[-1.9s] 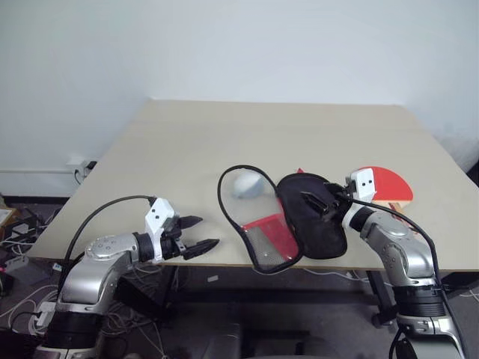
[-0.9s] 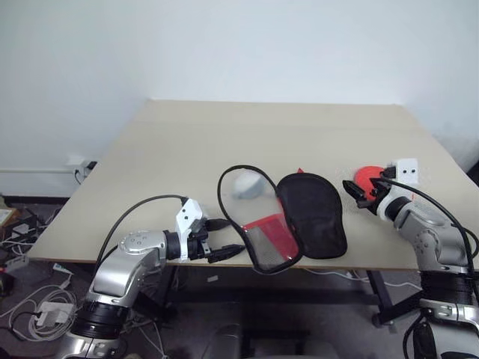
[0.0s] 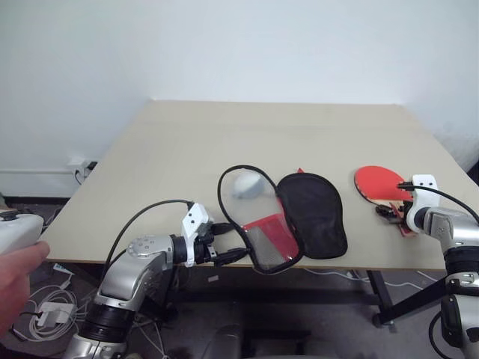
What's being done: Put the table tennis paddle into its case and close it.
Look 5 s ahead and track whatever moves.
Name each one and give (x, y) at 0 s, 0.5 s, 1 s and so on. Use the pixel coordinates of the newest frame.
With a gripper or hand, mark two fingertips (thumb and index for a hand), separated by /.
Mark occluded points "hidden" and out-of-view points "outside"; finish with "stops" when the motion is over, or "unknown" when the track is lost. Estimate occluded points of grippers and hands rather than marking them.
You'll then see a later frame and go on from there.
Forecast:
red table tennis paddle: (383, 191) (383, 191) (378, 188) (367, 180) (324, 192) (313, 200) (309, 204) stops
red and black paddle case: (283, 218) (283, 218) (283, 218) (283, 218) (284, 217) (284, 216) (284, 215) (285, 213) (301, 208) (316, 206) (316, 212)
white VR controller: (12, 235) (24, 246) (31, 253) hidden hidden hidden hidden hidden hidden hidden hidden
left gripper: (236, 226)/(251, 251) (235, 225)/(250, 249) (235, 224)/(250, 249) (236, 222)/(251, 248) (244, 225)/(258, 251) (248, 224)/(263, 249) (250, 223)/(266, 248) (251, 222)/(265, 248) (272, 200)/(289, 225) (309, 197)/(330, 218) (321, 215)/(333, 234)
right gripper: (376, 208)/(397, 202) (382, 208)/(395, 204) (380, 206)/(390, 203) (371, 201)/(381, 197) (335, 212)/(344, 208) (322, 222)/(332, 217) (317, 228)/(328, 223) (303, 189)/(325, 182) (347, 114)/(369, 122) (348, 107)/(375, 118) (343, 122)/(367, 134)
hand on the left: (4, 224)/(48, 246) (9, 240)/(65, 254) (13, 251)/(73, 259) outside outside outside outside outside outside outside outside

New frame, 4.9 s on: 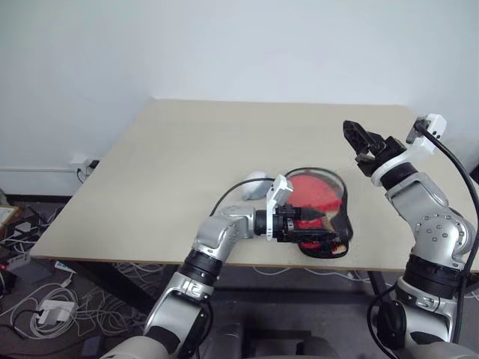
red table tennis paddle: (311, 204) (311, 204) (311, 204) (315, 205) (315, 208) (314, 213) (316, 223) (325, 236) stops
red and black paddle case: (316, 212) (315, 212) (316, 212) (319, 213) (319, 218) (317, 224) (320, 235) (329, 251) stops
blue and white plush keychain: (255, 185) (255, 185) (257, 185) (260, 185) (261, 185) (261, 186) (263, 192) (267, 205) stops
left gripper: (326, 214)/(338, 236) (301, 220)/(310, 227) (295, 211)/(301, 212) (306, 213)/(312, 214) (307, 219)/(313, 221) (302, 229)/(307, 231) (303, 244)/(308, 247) (318, 264)/(324, 268) (302, 257)/(307, 261) (300, 238)/(305, 242) (278, 201)/(286, 215)
right gripper: (344, 120)/(369, 132) (338, 129)/(361, 138) (333, 134)/(357, 143) (332, 146)/(356, 152) (335, 162)/(360, 164) (342, 180)/(367, 176) (348, 195)/(374, 186) (348, 197)/(374, 188) (344, 197)/(370, 188) (347, 182)/(373, 173) (317, 196)/(340, 188)

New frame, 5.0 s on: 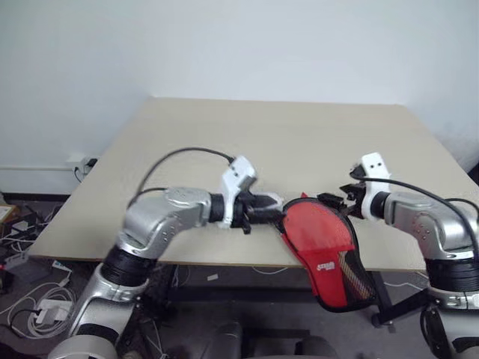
blue and white plush keychain: (266, 207) (265, 208) (264, 209) (269, 209) (269, 205) (276, 183) (291, 170) (315, 174) (324, 186) (326, 194) (328, 193)
left gripper: (278, 201)/(286, 215) (267, 197)/(279, 212) (256, 192)/(272, 209) (266, 197)/(280, 209) (268, 195)/(275, 200) (275, 175)/(282, 178) (289, 163)/(295, 165) (315, 167)/(322, 171) (326, 169)/(339, 176) (309, 153)/(323, 162) (277, 197)/(287, 211)
right gripper: (317, 196)/(340, 188) (306, 207)/(324, 200) (296, 218)/(309, 213) (296, 219)/(309, 214) (296, 219)/(309, 214) (296, 220)/(309, 214) (296, 223)/(310, 214) (296, 224)/(309, 215) (296, 226)/(310, 217) (295, 227)/(308, 221) (307, 182)/(331, 177)
hand on the left: outside outside outside outside outside outside (0, 107)/(22, 95) (0, 139)/(14, 134) outside outside outside

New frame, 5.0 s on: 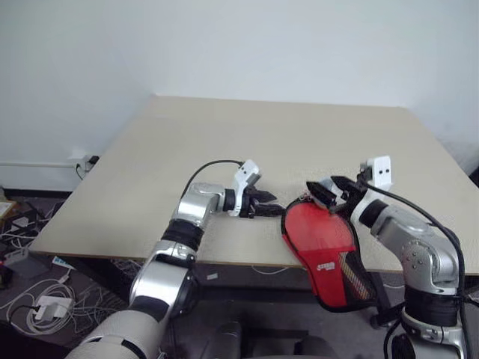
red table tennis paddle: (325, 238) (325, 238) (325, 238) (325, 238) (325, 238) (325, 238) (325, 238) (326, 239) (331, 242) (336, 247) (337, 248)
red and black paddle case: (329, 254) (329, 254) (327, 253) (326, 253) (325, 252) (326, 252) (328, 253) (330, 254) (334, 257) (339, 261) (341, 263)
blue and white plush keychain: (328, 193) (329, 188) (309, 180) (308, 179) (308, 179) (312, 178) (339, 184) (371, 196) (396, 238) (405, 270) (412, 290)
left gripper: (277, 197)/(287, 211) (317, 227)/(329, 245) (320, 222)/(332, 239) (313, 224)/(323, 239) (311, 223)/(322, 238) (312, 219)/(322, 233) (314, 218)/(324, 234) (315, 218)/(326, 235) (319, 219)/(330, 238) stops
right gripper: (307, 182)/(331, 177) (317, 184)/(341, 179) (308, 186)/(332, 180) (296, 175)/(317, 171) (296, 179)/(311, 173) (302, 182)/(312, 176) (328, 187)/(338, 181) (360, 198)/(368, 193) (393, 238)/(402, 235) (407, 273)/(416, 269) (413, 293)/(422, 288)

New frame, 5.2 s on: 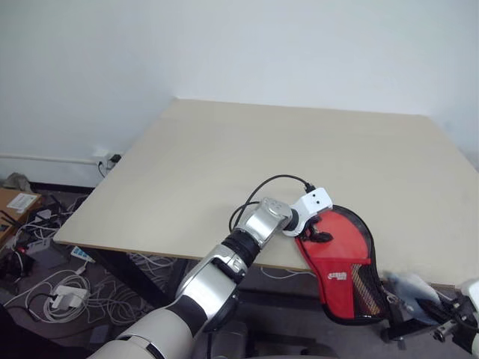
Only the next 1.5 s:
blue and white plush keychain: (415, 297) (418, 328) (405, 326) (362, 338)
right gripper: (415, 300)/(424, 295) (418, 334)/(429, 328) (404, 340)/(428, 328) (411, 283)/(444, 269)

